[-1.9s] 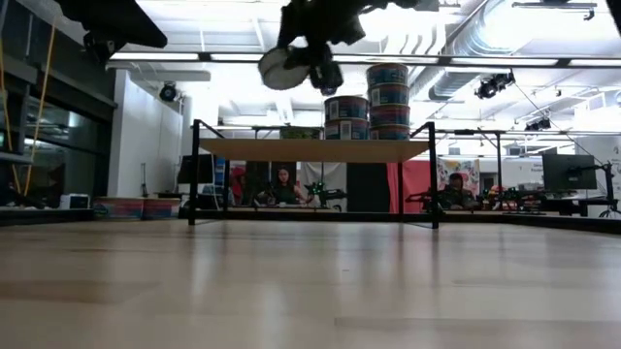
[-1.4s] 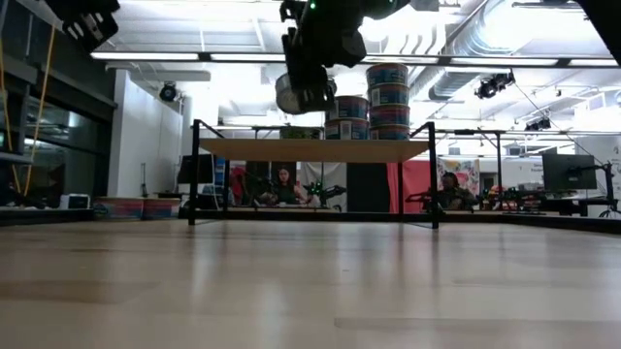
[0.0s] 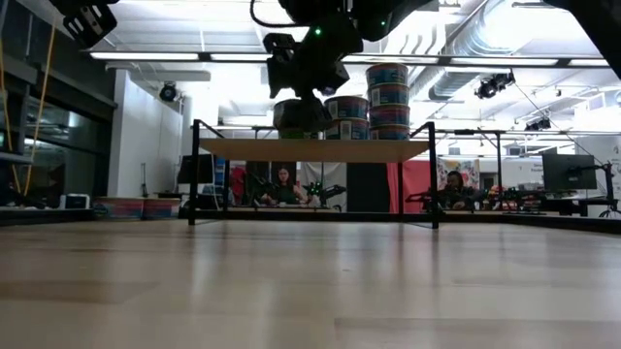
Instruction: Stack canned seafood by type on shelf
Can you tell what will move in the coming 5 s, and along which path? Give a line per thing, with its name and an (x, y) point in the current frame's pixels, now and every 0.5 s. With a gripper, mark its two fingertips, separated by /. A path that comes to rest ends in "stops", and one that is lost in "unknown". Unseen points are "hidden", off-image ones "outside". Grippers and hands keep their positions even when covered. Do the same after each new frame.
robot's left gripper: outside outside outside outside outside outside (161, 29)/(161, 29) (131, 143)/(131, 143) (131, 179)/(131, 179) (122, 195)/(122, 195) (112, 206)/(112, 206)
robot's right gripper: (274, 97)/(284, 120) (286, 99)/(289, 122) (294, 93)/(297, 113) (294, 101)/(299, 119) (296, 106)/(300, 123) (259, 101)/(279, 121) (392, 116)/(410, 113) (449, 114)/(448, 99) (556, 130)/(557, 126) (534, 135)/(534, 135) (518, 134)/(518, 134)

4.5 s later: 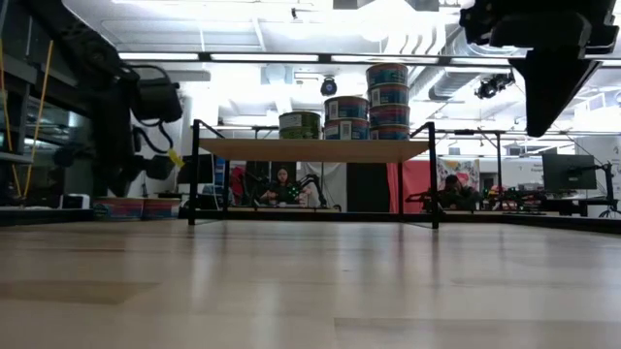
blue and pink salmon can: (118, 208) (115, 209) (122, 211) (177, 215) (296, 221) (311, 222) (311, 222) (286, 211) (261, 200) (255, 196) (259, 196)
robot's left gripper: (122, 195)/(122, 195) (112, 206)/(112, 206) (125, 206)/(125, 206) (146, 206)/(146, 206) (298, 197)/(298, 197) (262, 156)/(262, 156) (268, 186)/(268, 186) (258, 200)/(258, 200) (220, 230)/(220, 230) (152, 204)/(152, 204) (120, 222)/(120, 222)
robot's right gripper: (534, 135)/(534, 135) (518, 134)/(518, 134) (509, 133)/(509, 133) (544, 140)/(544, 140) (587, 75)/(587, 75) (440, 157)/(440, 157) (400, 236)/(400, 236) (358, 216)/(358, 216) (295, 125)/(295, 125) (250, 4)/(251, 6) outside/(266, 35)

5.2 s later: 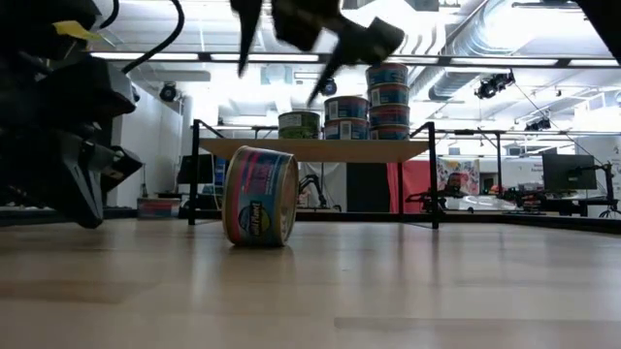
blue and pink salmon can: (260, 196) (258, 196) (263, 195) (323, 181) (513, 149) (512, 143) (349, 37) (343, 36) (346, 73) (344, 77) (343, 80)
robot's left gripper: (95, 225)/(95, 225) (88, 226)/(87, 226) (92, 225)/(92, 225) (101, 211)/(101, 211) (160, 193)/(160, 193) (215, 146)/(215, 146) (257, 91)/(257, 91) (249, 92)/(249, 92) (214, 97)/(214, 97) stops
robot's right gripper: (246, 71)/(309, 99) (243, 139)/(305, 161) (246, 161)/(305, 179) (279, 127)/(317, 139) (473, 138)/(496, 138) (439, 66)/(459, 101) (368, 13)/(372, 37) (347, 6)/(358, 26) (356, 58)/(360, 78) (352, 61)/(356, 81) (348, 64)/(353, 85)

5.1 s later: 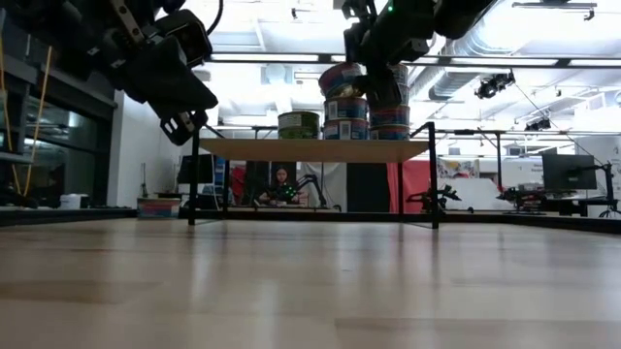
blue and pink salmon can: (343, 80) (343, 81) (344, 82) (345, 80) (348, 83) (338, 81) (338, 80) (328, 75) (333, 75) (331, 74) (325, 70)
blue and pink salmon can: (346, 109) (346, 109) (346, 109) (346, 109) (345, 108) (340, 107) (340, 106) (334, 104) stops
robot's left gripper: (213, 103)/(213, 103) (211, 109)/(211, 109) (214, 111)/(214, 111) (214, 111)/(214, 111) (214, 111)/(214, 111) (214, 111)/(214, 111) (214, 111)/(214, 111) (222, 118)/(222, 118) stops
robot's right gripper: (348, 65)/(353, 85) (349, 66)/(354, 86) (349, 64)/(355, 84) (350, 68)/(357, 86) (344, 84)/(351, 100) (324, 77)/(332, 95) (329, 76)/(338, 93) (320, 71)/(333, 88) (325, 73)/(338, 90) (323, 73)/(338, 90) (321, 64)/(335, 81)

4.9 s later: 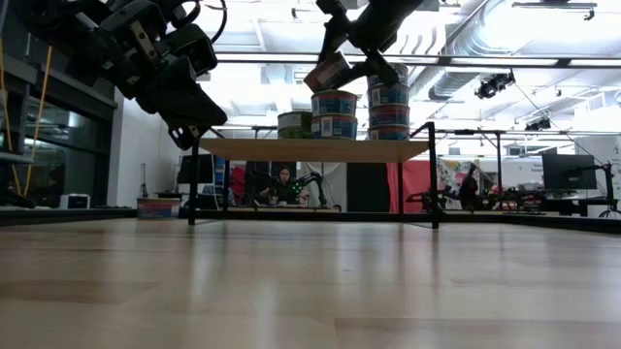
blue and pink salmon can: (328, 74) (320, 60) (330, 69) (336, 75) (331, 76) stops
robot's left gripper: (223, 120)/(223, 120) (223, 120)/(223, 120) (223, 120)/(223, 120) (223, 120)/(223, 120) (223, 120)/(223, 120) (222, 120)/(222, 120) (222, 119)/(222, 119) (261, 77)/(261, 77) (295, 91)/(295, 91) (300, 113)/(300, 113) (310, 127)/(310, 127)
robot's right gripper: (318, 70)/(333, 88) (332, 55)/(345, 72) (342, 60)/(355, 77) (347, 63)/(360, 79) (335, 64)/(346, 81) (334, 71)/(349, 89) (329, 64)/(351, 90) (387, 54)/(420, 75) (500, 60)/(503, 61) (516, 47)/(517, 47) (516, 47)/(516, 47)

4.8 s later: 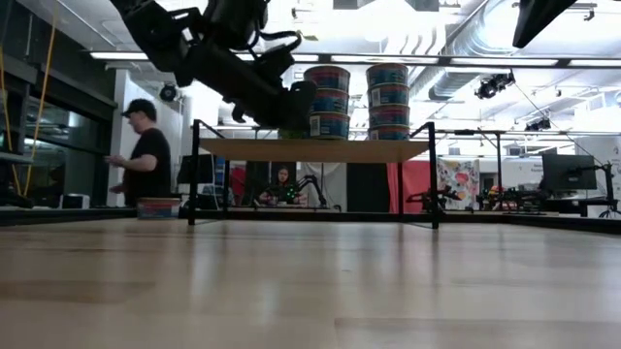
blue and pink salmon can: (326, 80) (338, 83) (344, 86) (348, 89) stops
blue and pink salmon can: (159, 208) (159, 208) (159, 208) (159, 208) (159, 208) (159, 208) (159, 208) (159, 208) (142, 208) (120, 209) (95, 209)
blue and pink salmon can: (326, 102) (337, 106) (343, 108) (347, 110) stops
blue and pink salmon can: (326, 126) (338, 128) (344, 129) (348, 130) stops
robot's left gripper: (305, 126)/(305, 126) (318, 116)/(318, 116) (322, 117)/(322, 117) (335, 122)/(335, 122) (283, 85)/(283, 85) (183, 108)/(183, 108) (160, 169)/(160, 169) (156, 189)/(156, 189) (140, 199)/(140, 199) (109, 198)/(109, 198) (79, 201)/(79, 201)
robot's right gripper: (516, 47)/(517, 47) (515, 47)/(515, 47) (512, 46)/(512, 46) (508, 45)/(508, 45) (504, 44)/(504, 44) (491, 43)/(491, 43) (482, 44)/(482, 44) (482, 44)/(482, 44) (478, 42)/(478, 42) (476, 41)/(476, 41) (472, 39)/(472, 39)

